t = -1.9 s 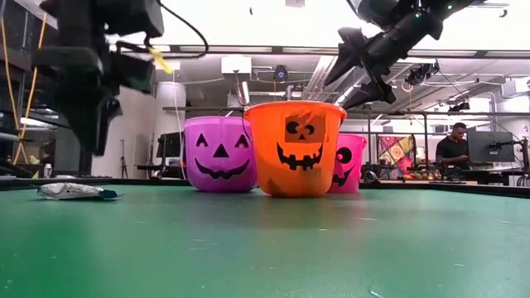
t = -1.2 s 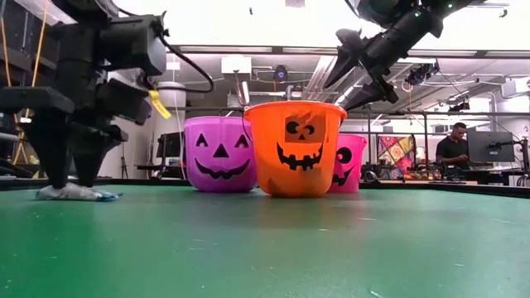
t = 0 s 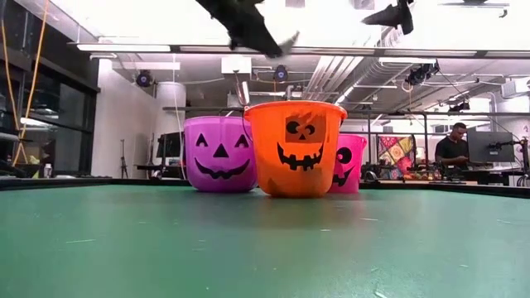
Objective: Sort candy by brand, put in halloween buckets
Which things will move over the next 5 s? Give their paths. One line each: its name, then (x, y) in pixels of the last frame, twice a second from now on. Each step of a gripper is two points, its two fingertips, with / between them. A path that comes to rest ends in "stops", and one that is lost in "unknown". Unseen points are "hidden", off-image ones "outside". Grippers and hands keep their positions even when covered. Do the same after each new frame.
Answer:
white and blue candy packet: (279, 47) (292, 82) (290, 87) (298, 105) hidden hidden hidden hidden hidden hidden hidden
robot's left gripper: (277, 53)/(277, 53) (304, 83)/(305, 81) (299, 85)/(300, 83) (295, 90)/(299, 85) (281, 59)/(286, 49) (233, 1)/(233, 0) (182, 35)/(182, 35) (165, 64)/(165, 64) (165, 72)/(165, 72) (165, 72)/(165, 72) (163, 82)/(163, 82)
robot's right gripper: outside/(357, 22) (348, 11)/(359, 37) (348, 12)/(360, 38) (349, 16)/(361, 41) (349, 17)/(362, 41) (349, 3)/(356, 34) (363, 4)/(363, 7) outside outside (406, 37)/(406, 37) (416, 51)/(416, 51)

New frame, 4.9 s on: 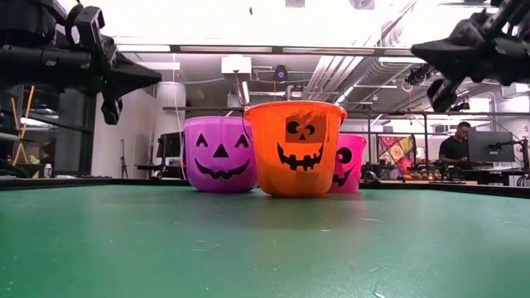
robot's left gripper: (164, 78)/(164, 78) (147, 110)/(147, 110) (142, 63)/(142, 63) (142, 70)/(142, 70) (143, 72)/(143, 72) (143, 72)/(143, 72) (142, 72)/(142, 72) (142, 72)/(142, 72) (142, 72)/(142, 72) (125, 63)/(125, 63) (124, 64)/(124, 64)
robot's right gripper: (413, 47)/(413, 47) (420, 106)/(420, 106) (423, 86)/(423, 86) (428, 49)/(428, 49) (428, 52)/(428, 52) (430, 53)/(430, 53) (421, 71)/(421, 71) stops

